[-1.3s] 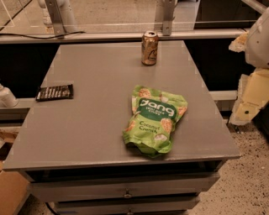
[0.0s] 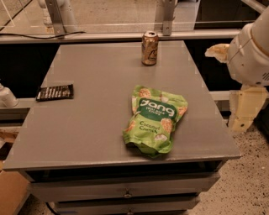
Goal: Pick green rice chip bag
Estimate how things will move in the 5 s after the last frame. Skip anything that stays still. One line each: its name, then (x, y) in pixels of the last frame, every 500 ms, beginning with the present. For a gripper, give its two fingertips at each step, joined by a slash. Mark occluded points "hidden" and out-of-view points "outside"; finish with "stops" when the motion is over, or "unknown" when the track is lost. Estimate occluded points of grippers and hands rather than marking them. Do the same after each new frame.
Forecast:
green rice chip bag: (154, 121) (154, 121) (154, 121) (154, 121) (154, 121) (154, 121) (154, 121) (153, 119) (153, 118) (151, 117) (145, 114)
robot gripper with yellow fingers: (205, 54)/(232, 131) (184, 66)/(229, 143) (167, 75)/(225, 148) (161, 80)/(222, 149) (156, 86)/(219, 149) (138, 98)/(203, 153) (124, 109)/(187, 156) (123, 121)/(171, 153) (124, 127)/(160, 148) (124, 127)/(152, 143) (117, 124)/(142, 139)

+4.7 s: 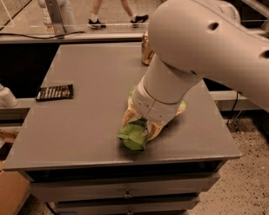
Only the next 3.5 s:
green rice chip bag: (149, 117) (144, 111) (142, 101) (143, 92) (144, 84) (144, 72) (147, 58) (150, 49)
robot gripper with yellow fingers: (122, 127)/(148, 141) (117, 121)/(142, 136) (116, 110)/(142, 127) (117, 99)/(142, 117) (119, 87)/(143, 107) (120, 73)/(143, 94) (124, 57)/(148, 79) (129, 48)/(153, 70)

